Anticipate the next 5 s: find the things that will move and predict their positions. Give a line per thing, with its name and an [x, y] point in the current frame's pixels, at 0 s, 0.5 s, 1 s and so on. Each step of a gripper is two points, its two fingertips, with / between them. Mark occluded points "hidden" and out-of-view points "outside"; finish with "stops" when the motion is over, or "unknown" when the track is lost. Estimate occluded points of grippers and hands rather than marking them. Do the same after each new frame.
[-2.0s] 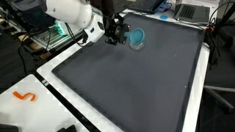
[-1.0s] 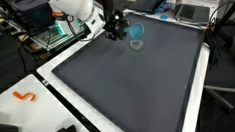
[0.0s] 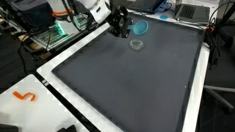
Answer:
blue measuring scoop: [139, 27] [138, 26] hidden hidden hidden hidden hidden [139, 29] [139, 32] [139, 35] [138, 39]
gripper: [125, 33]/[128, 25] [123, 33]/[125, 26] [119, 28]/[119, 22] [122, 12]/[119, 7] outside outside outside [130, 25]/[124, 20] [127, 44]/[122, 39] [129, 45]/[124, 40] [130, 46]/[125, 41]

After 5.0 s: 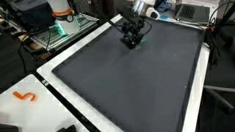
blue measuring scoop: [138, 39] [138, 40] [138, 40] [138, 41] [138, 41] [138, 42] [138, 42] [138, 42] [139, 40] [140, 35] [143, 22]
gripper: [130, 46]/[125, 41] [130, 46]/[124, 42] [129, 47]/[124, 42] [129, 47]/[124, 42] [129, 48]/[124, 43] [129, 48]/[124, 43] [129, 48]/[124, 43] [129, 48]/[124, 43] [130, 46]/[125, 42] [131, 42]/[125, 38] [135, 29]/[128, 25]

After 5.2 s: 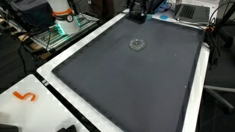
blue measuring scoop: [145, 15] [153, 6] [157, 7] [158, 8] [159, 8] [159, 9] [160, 10] [163, 11] [168, 12] [174, 16] [179, 21]
gripper: [138, 21]/[131, 18] [145, 8]/[138, 7] [147, 11]/[141, 10] [148, 11]/[142, 10] [149, 8]/[144, 9] [148, 9]/[143, 10] [149, 10]/[145, 11] [151, 11]/[147, 11] [155, 12]/[151, 11] [158, 17]/[156, 14] [159, 23]/[160, 17]

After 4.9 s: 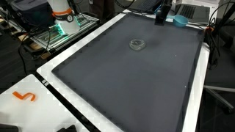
blue measuring scoop: [178, 21] [183, 25] [182, 27] [172, 27] [163, 26] [154, 25] [147, 23] [143, 20] [141, 19] [141, 18] [141, 16]
gripper: [159, 22]/[159, 17] [163, 27]/[166, 20] [155, 32]/[159, 24] [147, 35]/[149, 26] [140, 36]/[141, 27] [134, 37]/[133, 28] [129, 36]/[128, 28] [126, 35]/[125, 27] [126, 34]/[125, 26] [126, 33]/[124, 25] [126, 31]/[125, 24]

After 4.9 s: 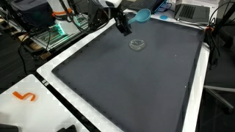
blue measuring scoop: [141, 16] [141, 16] [143, 16] [142, 16] [143, 14] [143, 9] hidden hidden hidden hidden hidden
gripper: [126, 31]/[125, 24] [126, 30]/[125, 23] [127, 29]/[126, 23] [126, 28]/[126, 22] [126, 25]/[125, 19] [125, 20]/[124, 15] [124, 6]/[125, 0] outside outside outside outside

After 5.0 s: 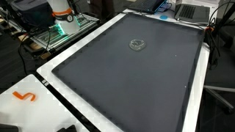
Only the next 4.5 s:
blue measuring scoop: hidden [141, 20] [137, 27] [132, 35] [134, 38] [135, 43] [135, 44] stops
gripper: outside [125, 14]/[129, 9] [120, 27]/[124, 23] [117, 32]/[122, 28] [119, 36]/[123, 32] [121, 40]/[125, 36] [119, 40]/[123, 36] [119, 41]/[122, 36] [119, 42]/[122, 37] [118, 43]/[121, 38]

